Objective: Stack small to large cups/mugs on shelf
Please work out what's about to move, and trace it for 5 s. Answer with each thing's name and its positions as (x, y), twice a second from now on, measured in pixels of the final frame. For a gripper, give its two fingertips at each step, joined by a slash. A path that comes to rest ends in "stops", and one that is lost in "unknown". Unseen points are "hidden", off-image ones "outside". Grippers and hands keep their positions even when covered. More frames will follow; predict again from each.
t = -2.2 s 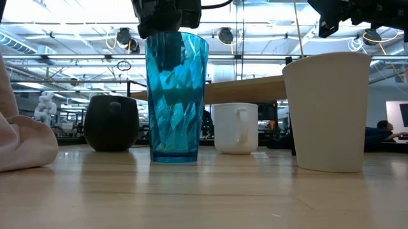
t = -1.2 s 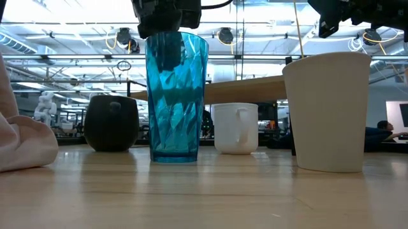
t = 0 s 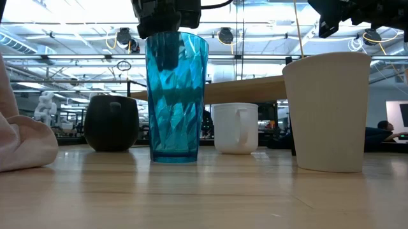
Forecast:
blue translucent tumbler: (176, 96) (166, 95) (167, 70) (167, 44) (168, 19) (164, 27) (160, 35) (156, 41) (155, 49) (158, 58) (159, 59)
robot's left gripper: (176, 77)/(176, 68) (174, 72)/(174, 71) (163, 68)/(163, 68) (166, 11)/(166, 11) outside (172, 16)/(172, 16) (163, 24)/(163, 23) (153, 25)/(153, 25) (160, 37)/(160, 37) (164, 44)/(164, 44) (163, 46)/(163, 45)

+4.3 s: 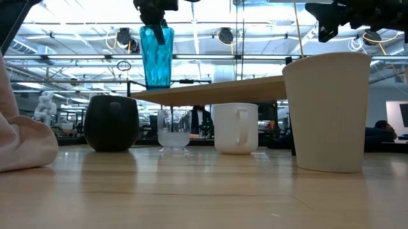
robot's left gripper: (162, 43)/(162, 43) (164, 45)/(164, 45) (165, 46)/(164, 45) (163, 47)/(163, 46) (163, 47)/(162, 47) (163, 48)/(163, 47) (164, 48)/(163, 47) (164, 32)/(164, 30) outside outside outside

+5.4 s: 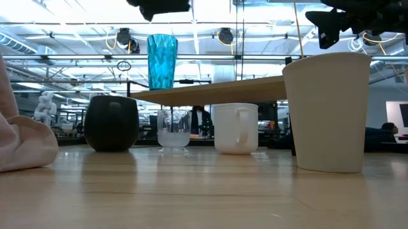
robot's left gripper: (188, 8)/(187, 2) (115, 20)/(112, 14) (103, 33)/(98, 26) (100, 22)/(93, 13) (100, 19)/(93, 9) (101, 19)/(93, 10) (101, 19)/(94, 10) (104, 24)/(98, 17) (111, 34)/(107, 32) (112, 44)/(109, 38) (107, 74)/(107, 65)
robot's right gripper: outside/(307, 13) outside/(307, 10) outside/(304, 10) outside/(292, 7) outside outside outside outside outside outside outside

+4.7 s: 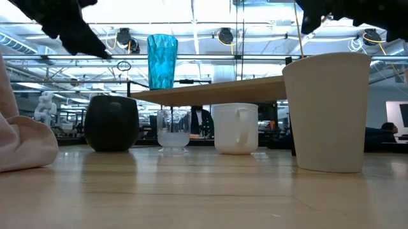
black rounded mug: (112, 123) (112, 123) (112, 123) (112, 123) (112, 123) (112, 123) (112, 123) (102, 122) (103, 107) (106, 88) (117, 61)
robot's left gripper: (109, 57)/(106, 50) (102, 85)/(103, 78) (101, 93)/(105, 91) (105, 107)/(112, 107) (110, 114)/(118, 114) (120, 118)/(130, 117) (124, 123)/(134, 123) (130, 121)/(132, 121) (129, 124)/(131, 124) (134, 83)/(135, 83) (139, 46)/(139, 45)

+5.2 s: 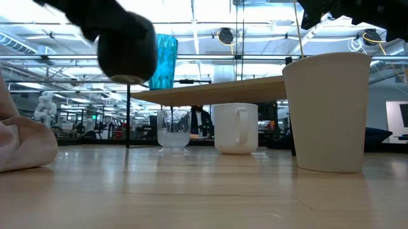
black rounded mug: (127, 48) (159, 37) (180, 39) (188, 48) (194, 58) (197, 62) stops
robot's left gripper: (147, 32)/(147, 31) (176, 3)/(176, 1) (193, 20)/(193, 19) (196, 32)/(196, 31) (203, 45)/(203, 44) (205, 50)/(205, 50) (204, 53)/(204, 50) (204, 52)/(204, 49) (202, 59)/(201, 56) (194, 54)/(194, 51) (183, 54)/(182, 50)

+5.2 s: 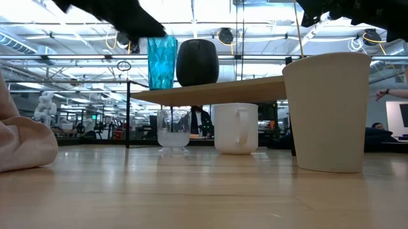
robot's left gripper: (166, 34)/(163, 29) (109, 29)/(105, 22) (103, 35)/(97, 28) (114, 51)/(109, 46) (114, 58)/(109, 53) (106, 46)/(101, 41) stops
robot's right gripper: outside outside outside outside outside outside outside outside outside outside (330, 2)/(309, 21)

